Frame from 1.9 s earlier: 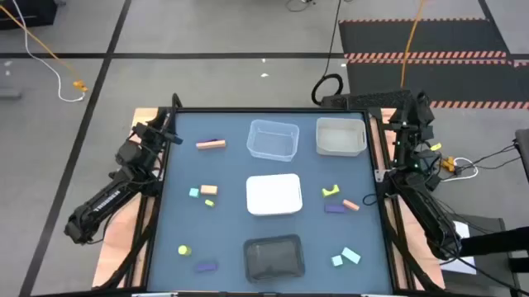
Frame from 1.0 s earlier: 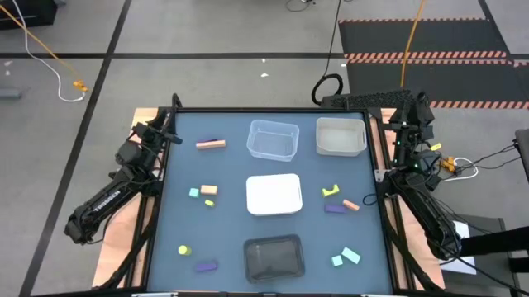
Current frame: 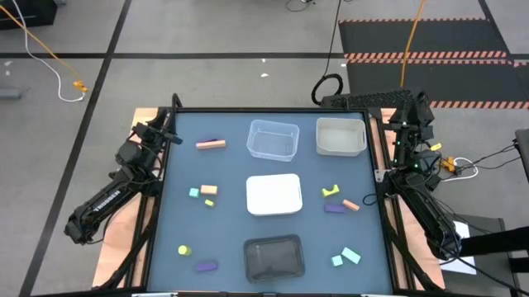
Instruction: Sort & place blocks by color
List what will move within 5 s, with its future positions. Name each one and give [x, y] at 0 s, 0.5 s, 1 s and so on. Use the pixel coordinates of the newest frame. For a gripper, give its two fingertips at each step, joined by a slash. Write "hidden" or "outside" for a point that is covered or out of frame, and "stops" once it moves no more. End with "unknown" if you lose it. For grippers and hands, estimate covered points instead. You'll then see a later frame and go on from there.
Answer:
robot's left gripper: [167, 110]/[175, 113] [167, 110]/[175, 113] [167, 110]/[175, 113] [167, 110]/[175, 113] [167, 110]/[175, 113] [167, 110]/[175, 113] [167, 110]/[175, 113] [168, 110]/[174, 112] [167, 109]/[173, 111] [178, 115]/[180, 120] [189, 116]/[191, 120]
robot's right gripper: [401, 101]/[411, 102] [401, 101]/[411, 102] [401, 101]/[411, 102] [401, 101]/[411, 102] [396, 102]/[404, 102] [350, 129]/[353, 124] [346, 139]/[347, 133] [346, 138]/[347, 132] [349, 135]/[351, 127] [350, 128]/[352, 120] [343, 118]/[344, 112]

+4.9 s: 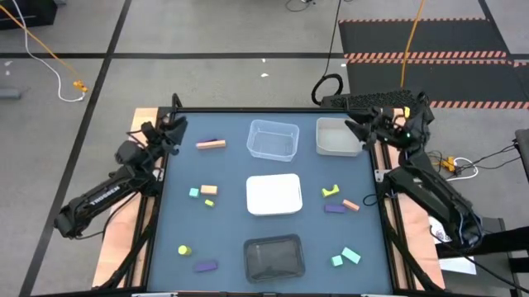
yellow arch block: [331, 191] [331, 191] [331, 191] [331, 191] [331, 191] [331, 191] hidden [300, 167] [295, 140] hidden hidden
robot's left gripper: [187, 117]/[189, 122] [204, 116]/[207, 121] [218, 124]/[221, 129] [220, 125]/[222, 131] [221, 129]/[224, 135] [222, 131]/[224, 137] [222, 131]/[224, 138] [221, 131]/[224, 137] stops
robot's right gripper: [346, 119]/[347, 112] [329, 130]/[328, 123] [316, 156]/[314, 147] [330, 191]/[330, 181] [332, 196]/[330, 185] [330, 195]/[330, 191] [329, 192]/[328, 191] [298, 170]/[297, 168] [292, 145]/[292, 144] [333, 121]/[334, 120] [334, 142]/[337, 139]

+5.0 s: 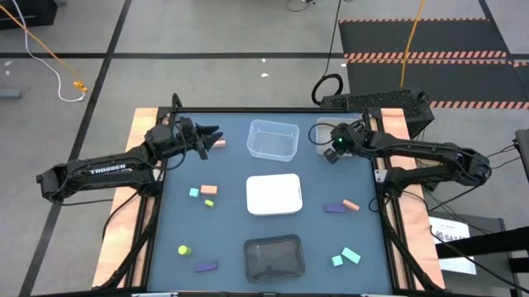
short orange block: [350, 205] [350, 205] [350, 205] [350, 205] [350, 205] hidden hidden [296, 159] [280, 146] [265, 150] [261, 149]
robot's left gripper: [220, 127]/[223, 133] [220, 127]/[223, 133] [220, 129]/[223, 135] [220, 132]/[224, 138] [220, 132]/[224, 138] [219, 134]/[223, 140] [220, 131]/[224, 137] [225, 138]/[227, 147] [237, 145]/[239, 158] [258, 142]/[259, 160] [267, 148]/[268, 153]
robot's right gripper: [334, 142]/[337, 139] [325, 146]/[332, 139] [334, 195]/[338, 187] [343, 203]/[348, 195] [349, 204]/[353, 197] [349, 203]/[349, 201] [328, 195]/[329, 194] [292, 149]/[293, 148] [279, 147]/[279, 145] [262, 152]/[262, 150] [262, 154]/[262, 150]

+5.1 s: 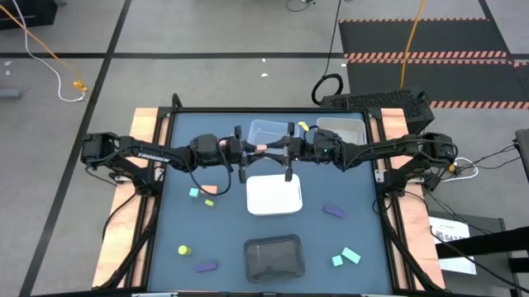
short orange block: [260, 148] [256, 135] [259, 130] [267, 133] hidden hidden hidden [260, 137] stops
purple rectangular block: [334, 210] [334, 210] [334, 210] [334, 210] hidden hidden hidden [303, 181] [297, 168] [292, 156] [290, 149]
robot's left gripper: [267, 149]/[268, 152] [265, 136]/[266, 139] [267, 132]/[268, 135] [272, 135]/[273, 138] [272, 129]/[276, 135] [274, 132]/[278, 139] [277, 140]/[281, 148] [279, 147]/[283, 154] [285, 154]/[287, 163] [289, 146]/[292, 156] [288, 136]/[293, 145]
robot's right gripper: [262, 155]/[262, 149] [288, 154]/[291, 144] [317, 184]/[321, 177] [328, 204]/[332, 198] [333, 215]/[335, 208] [334, 213]/[336, 206] [331, 211]/[332, 207] [300, 182]/[301, 177] [294, 156]/[296, 151] [292, 155]/[293, 150] [288, 147]/[289, 143]

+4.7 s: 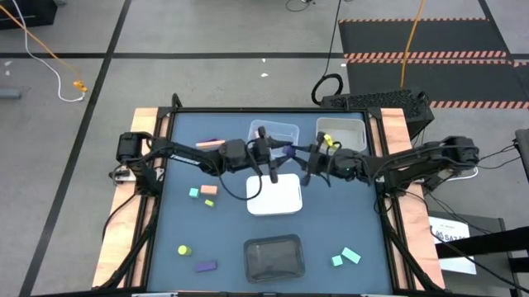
purple rectangular block: [290, 151] [289, 148] [288, 144] hidden hidden hidden [275, 199] stops
robot's left gripper: [293, 143]/[296, 154] [289, 136]/[293, 143] [290, 140]/[291, 143] [287, 141]/[289, 144] [283, 166]/[284, 168] [271, 183]/[274, 188] [267, 162]/[269, 173] [232, 134]/[235, 145] [221, 133]/[223, 143] [217, 140]/[219, 147] [222, 138]/[224, 140]
robot's right gripper: [288, 152]/[289, 147] [288, 147]/[290, 142] [290, 147]/[295, 138] [303, 154]/[308, 145] [303, 151]/[308, 142] [302, 148]/[307, 140] [300, 151]/[305, 143] [303, 141]/[309, 134] stops

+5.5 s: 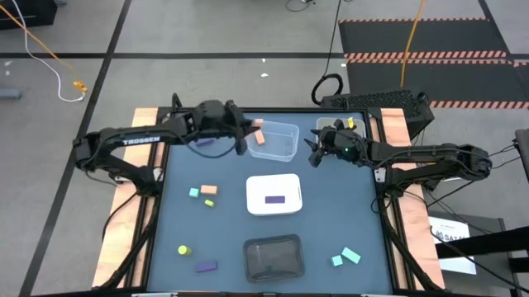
long orange block: [253, 125] [262, 127] [265, 131] [268, 133] [272, 139] [279, 148] stops
robot's left gripper: [259, 124]/[260, 127] [270, 126]/[271, 130] [271, 130]/[272, 133] [277, 133]/[278, 136] [274, 133]/[276, 137] [267, 128]/[270, 134] [215, 135]/[219, 142] [205, 132]/[209, 138] [205, 139]/[208, 145] [207, 141]/[208, 143] [237, 130]/[239, 132]

